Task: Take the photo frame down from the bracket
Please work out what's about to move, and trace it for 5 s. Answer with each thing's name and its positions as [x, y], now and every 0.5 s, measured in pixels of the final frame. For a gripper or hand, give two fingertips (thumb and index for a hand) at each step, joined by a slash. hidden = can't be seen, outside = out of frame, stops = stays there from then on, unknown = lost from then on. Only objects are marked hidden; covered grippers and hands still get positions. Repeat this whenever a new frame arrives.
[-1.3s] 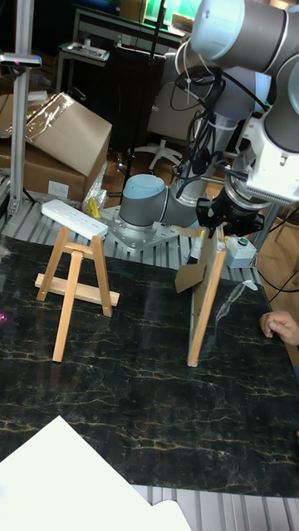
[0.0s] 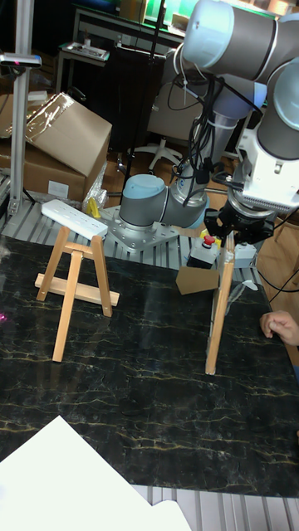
wooden photo frame: [221, 280] [224, 280] [228, 280] [231, 280] [232, 281] [233, 281] [235, 281] [237, 282] [240, 283] stops
black robot gripper: [223, 246]/[233, 248] [226, 246]/[236, 248] [228, 246]/[239, 247] [230, 246]/[242, 248] [231, 248]/[242, 249] [232, 248]/[243, 250] [234, 249]/[245, 250] [235, 249]/[246, 250] [238, 250]/[249, 252] [239, 252]/[252, 254] [236, 254]/[255, 256]
human hand: [271, 324]/[270, 336] [271, 324]/[270, 337] [271, 325]/[270, 337] [271, 325]/[270, 337] [271, 325]/[270, 337] [270, 325]/[270, 337] [270, 326]/[270, 337] [270, 326]/[270, 337] [272, 327]/[271, 337] [275, 329]/[272, 338] [275, 332]/[272, 339]

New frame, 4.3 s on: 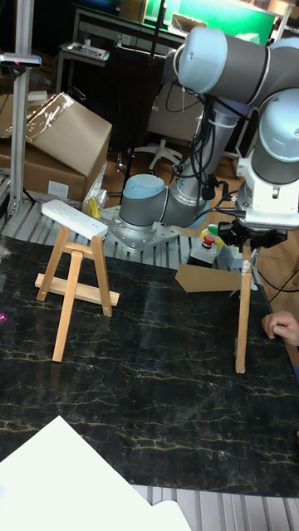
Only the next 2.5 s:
black robot gripper: [241, 251]/[251, 253] [237, 254]/[254, 255] [235, 255]/[256, 257] [241, 250]/[268, 250] [245, 238]/[276, 237] [245, 220]/[278, 220]

